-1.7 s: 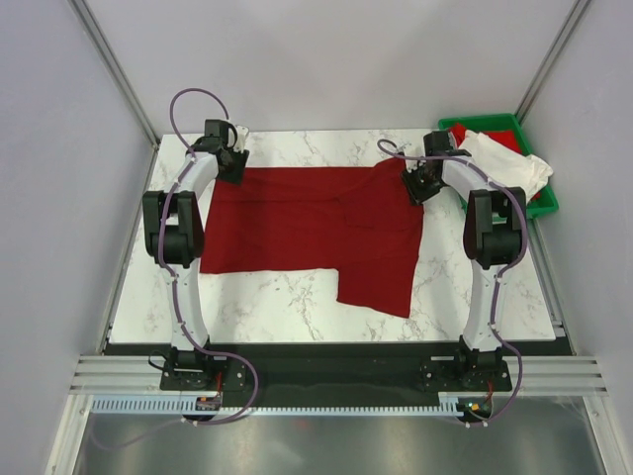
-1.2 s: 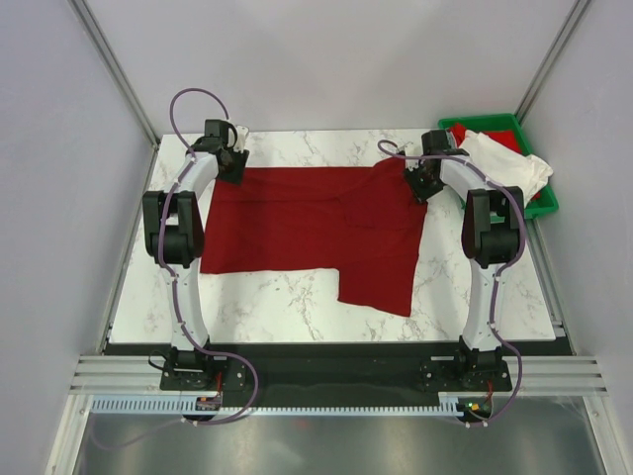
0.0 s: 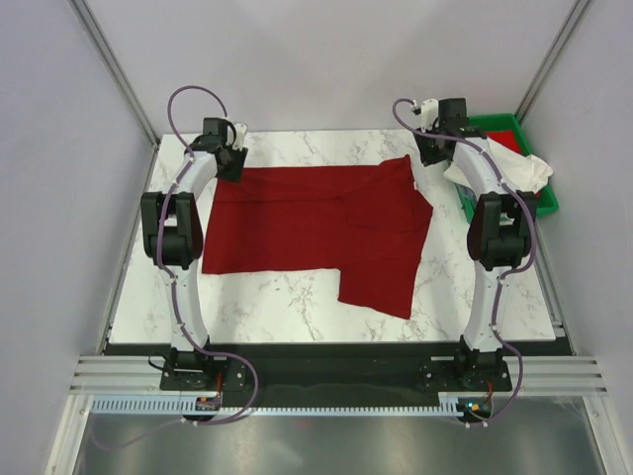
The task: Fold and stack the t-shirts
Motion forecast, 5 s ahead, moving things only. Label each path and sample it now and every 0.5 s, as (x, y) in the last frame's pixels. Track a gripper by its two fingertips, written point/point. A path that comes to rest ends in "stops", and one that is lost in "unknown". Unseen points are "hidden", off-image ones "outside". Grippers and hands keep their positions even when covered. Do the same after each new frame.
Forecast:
robot's right gripper: (421, 161)/(429, 158) (413, 176)/(420, 173) (413, 179)/(419, 176) (423, 188)/(430, 186) (416, 185)/(421, 183) (414, 186)/(419, 184) (412, 147)/(418, 145) (384, 164)/(388, 163) (394, 164)/(398, 163) (397, 164)/(401, 163) (402, 164)/(406, 162)

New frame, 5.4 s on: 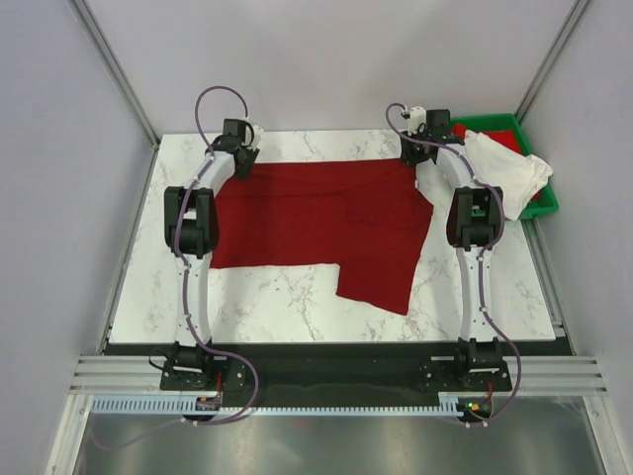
dark red t-shirt: (324, 224) (324, 224) (324, 224) (324, 224) (324, 224) (324, 224) (324, 224) (324, 224) (324, 223) (323, 215) (322, 203)
robot's left gripper: (230, 169)/(242, 175) (220, 136)/(237, 143) (198, 173)/(220, 180) (191, 237)/(214, 239) (200, 256)/(217, 255) (198, 256)/(215, 255) (198, 261)/(216, 260) (200, 262)/(215, 261) (206, 261)/(210, 261) (209, 240)/(209, 240) (209, 208)/(209, 208)
robot's right gripper: (402, 160)/(407, 158) (406, 137)/(414, 133) (408, 209)/(413, 198) (411, 294)/(410, 281) (411, 308)/(408, 297) (404, 313)/(400, 303) (402, 315)/(399, 308) (401, 308)/(401, 308) (401, 303)/(401, 303) (406, 253)/(406, 253) (415, 204)/(415, 204)

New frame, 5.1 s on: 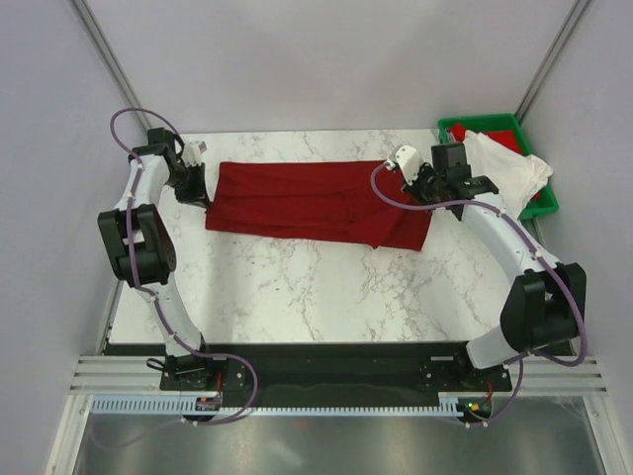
robot's left gripper: (210, 206)/(210, 206) (212, 189)/(212, 189) (215, 190)/(215, 190) (204, 185)/(216, 184) (225, 198)/(229, 198) (224, 206)/(228, 206) (224, 207)/(228, 207) (216, 205)/(225, 206) (213, 213)/(223, 223) (216, 217)/(224, 226) (220, 218)/(220, 218)
robot's right gripper: (415, 197)/(415, 197) (408, 168)/(408, 168) (401, 158)/(401, 158) (400, 155)/(410, 148) (367, 199)/(372, 192) (373, 209)/(377, 202) (378, 196)/(378, 196) (361, 157)/(367, 149) (380, 163)/(388, 156) (382, 178)/(389, 170) (388, 183)/(395, 176)

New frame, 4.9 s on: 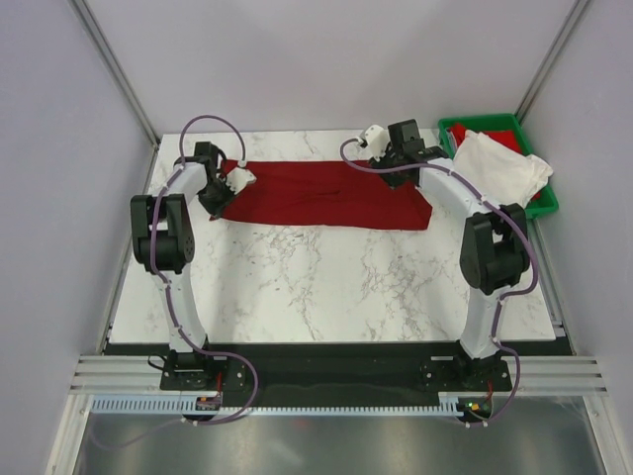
dark red t-shirt: (321, 193) (322, 211) (319, 221) (315, 229) (317, 230) (316, 231) (318, 232) (325, 235) (330, 233) stops
robot's left gripper: (219, 217)/(219, 217) (231, 257)/(231, 257) (253, 300)/(253, 300) (284, 307)/(285, 313) (296, 287)/(297, 294) (282, 289)/(284, 295) (295, 295)/(297, 301) (335, 300)/(337, 306) (348, 295)/(350, 303) (298, 233)/(309, 240) (277, 298)/(291, 294)
robot's right gripper: (387, 181)/(394, 174) (387, 198)/(392, 192) (379, 202)/(384, 197) (365, 176)/(370, 171) (380, 169)/(386, 164) (377, 194)/(383, 189) (369, 181)/(375, 176) (356, 172)/(362, 166) (355, 172)/(363, 165) (381, 185)/(391, 181) (374, 287)/(384, 290)

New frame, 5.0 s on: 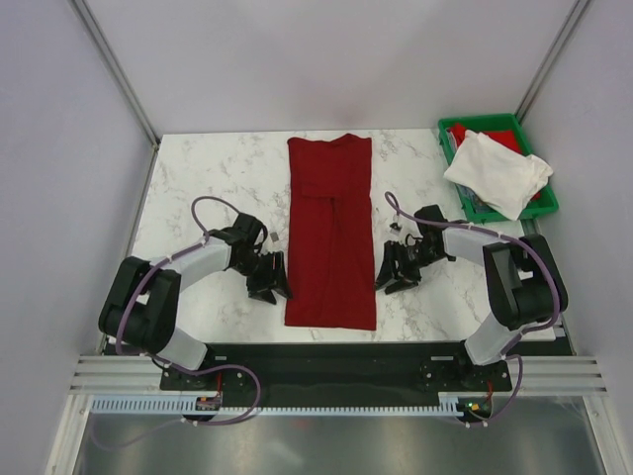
dark red t-shirt: (330, 233) (330, 233) (330, 233) (330, 219) (330, 207) (329, 197) stops
robot's left gripper: (277, 301)/(291, 297) (283, 309)/(294, 304) (286, 316)/(290, 315) (289, 287)/(289, 287) (290, 239)/(290, 239) (291, 214)/(291, 214) (277, 207)/(293, 205) (273, 249)/(287, 241) (279, 255)/(290, 245) (284, 254)/(292, 247) (293, 252)/(293, 252)
robot's right gripper: (374, 288)/(383, 292) (366, 312)/(377, 316) (366, 315)/(369, 316) (371, 296)/(371, 296) (369, 246)/(369, 246) (363, 218)/(363, 218) (367, 207)/(373, 208) (373, 240)/(379, 245) (368, 246)/(375, 251) (366, 250)/(373, 256) (369, 253)/(369, 253)

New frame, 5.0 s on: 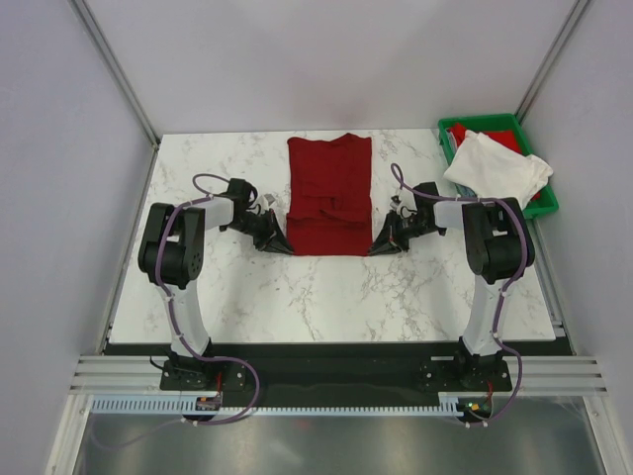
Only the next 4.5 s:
dark red t-shirt: (329, 197) (333, 200) (337, 212) (339, 211) (339, 196) (339, 182) (339, 182) (339, 182) (340, 185) (319, 209)
robot's left gripper: (293, 251)/(293, 251) (292, 244)/(292, 244) (295, 255)/(295, 255) (298, 230)/(298, 230) (307, 176)/(307, 176) (305, 155)/(311, 155) (278, 170)/(294, 167) (291, 187)/(303, 180) (314, 187)/(315, 186) (289, 209)/(289, 209)
robot's right gripper: (369, 253)/(369, 253) (371, 254)/(371, 254) (378, 266)/(378, 266) (381, 243)/(381, 243) (376, 178)/(376, 178) (374, 153)/(378, 154) (375, 154)/(381, 155) (363, 177)/(368, 180) (365, 187)/(370, 189) (399, 178)/(404, 180)

